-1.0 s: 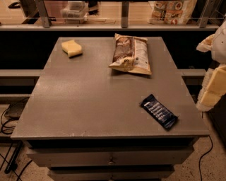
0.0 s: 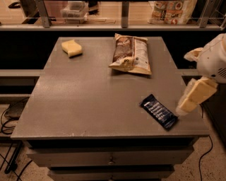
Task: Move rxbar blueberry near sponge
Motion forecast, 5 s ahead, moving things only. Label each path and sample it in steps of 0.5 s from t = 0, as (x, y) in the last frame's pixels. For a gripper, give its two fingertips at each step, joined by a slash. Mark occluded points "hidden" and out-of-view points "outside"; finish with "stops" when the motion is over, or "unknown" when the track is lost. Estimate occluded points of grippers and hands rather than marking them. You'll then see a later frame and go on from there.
dark blue rxbar: (159, 112) (159, 112) (159, 112) (159, 112) (159, 112) (159, 112) (159, 112) (159, 111) (158, 109) (149, 89) (141, 76)
robot gripper: (179, 112)/(185, 57) (168, 114)/(175, 63) (165, 116)/(172, 67) (156, 122)/(166, 74) (151, 129)/(163, 82) (149, 130)/(162, 91) (149, 125)/(158, 98) (149, 118)/(154, 101) (149, 112)/(149, 103) (141, 93)/(142, 82) (133, 80)/(135, 69)

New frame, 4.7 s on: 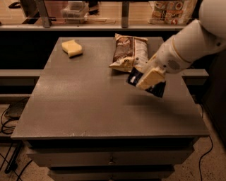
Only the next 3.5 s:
dark blue rxbar: (146, 83) (139, 73) (132, 63) (122, 55) (107, 52) (95, 49) (90, 47) (90, 52)
robot gripper: (138, 87)/(139, 76) (131, 77)/(133, 66) (124, 67)/(126, 56) (115, 59)/(116, 49) (100, 54)/(102, 46) (89, 50)/(91, 43) (83, 48)/(86, 42) (78, 55)/(92, 39)

